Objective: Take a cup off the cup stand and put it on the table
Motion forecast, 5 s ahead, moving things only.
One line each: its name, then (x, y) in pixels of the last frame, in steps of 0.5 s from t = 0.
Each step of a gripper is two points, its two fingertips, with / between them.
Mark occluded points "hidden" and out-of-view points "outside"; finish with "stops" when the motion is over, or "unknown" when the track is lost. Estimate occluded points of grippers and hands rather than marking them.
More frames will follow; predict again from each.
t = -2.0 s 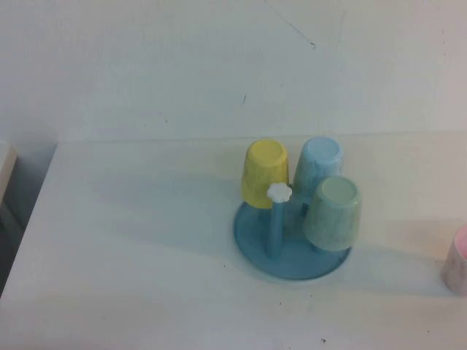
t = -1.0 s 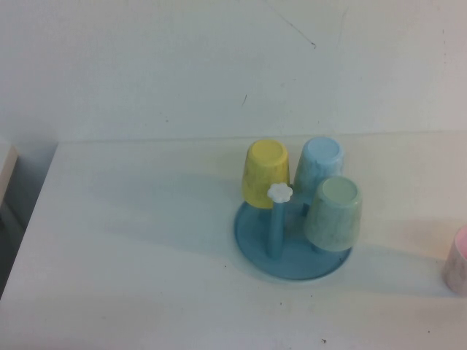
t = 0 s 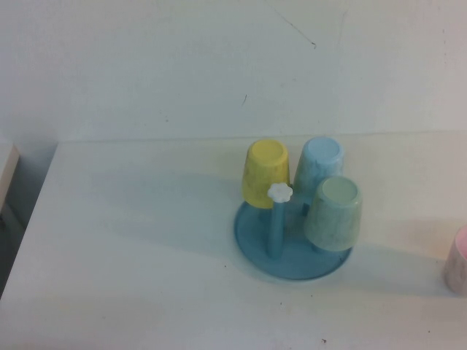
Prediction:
green cup: (333, 214) (333, 214) (333, 214) (333, 214) (333, 214) (333, 214) (332, 214) (341, 184) (356, 192) (363, 232) (372, 179)
robot's right gripper: outside outside outside (449, 216)/(454, 211) (373, 187)/(384, 164) (334, 194)/(352, 154) (325, 213)/(343, 176) (332, 181)/(351, 149) (378, 200)/(401, 162) (364, 251)/(393, 252) (393, 140)/(389, 181)

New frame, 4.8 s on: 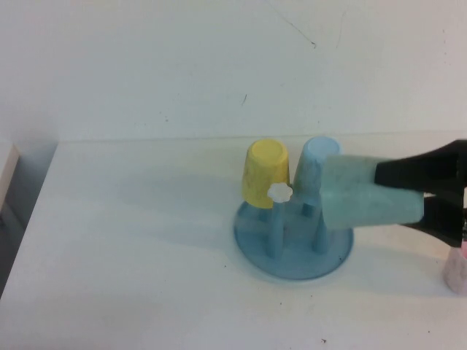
green cup: (371, 192) (375, 158) (374, 168) (373, 175) (373, 179) (375, 160) (375, 157) (376, 157) (379, 156) stops
robot's left gripper: outside outside (11, 335)/(11, 334) (12, 328)/(12, 328) (144, 307)/(144, 307) (206, 233)/(216, 248) (294, 167)/(307, 190) (347, 160)/(361, 178) (385, 168)/(388, 173) (388, 172)/(389, 174) (388, 173)/(389, 174)
robot's right gripper: (383, 174)/(391, 203) (393, 139)/(388, 181) (391, 145)/(388, 186) (388, 158)/(389, 195) (387, 159)/(389, 195) (392, 143)/(389, 181) (393, 140)/(389, 179) (393, 140)/(389, 178) (393, 141)/(390, 176) stops

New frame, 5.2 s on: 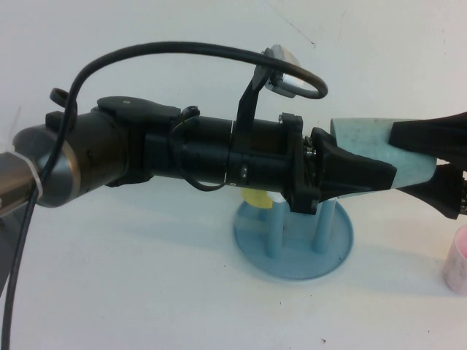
green cup: (382, 156) (382, 151) (345, 180) (196, 224) (155, 254) (153, 258) stops
robot's left gripper: (388, 173)/(389, 174) (387, 170)/(388, 171) (347, 203)/(347, 204) (189, 247)/(189, 249) (161, 281)/(162, 282) (165, 279)/(172, 291) (179, 220)/(182, 222) (168, 236)/(168, 236) outside outside outside
robot's right gripper: (393, 142)/(391, 174) (395, 136)/(392, 167) (422, 127)/(421, 157) (426, 140)/(431, 161) (427, 139)/(431, 161) (427, 139)/(431, 161) (427, 138)/(431, 160) (434, 140)/(435, 145) (449, 119)/(449, 119) outside outside

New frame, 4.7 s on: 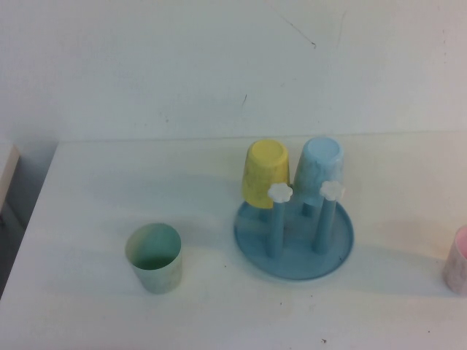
robot's left gripper: outside outside outside outside outside outside outside outside (16, 345)/(16, 345) outside outside

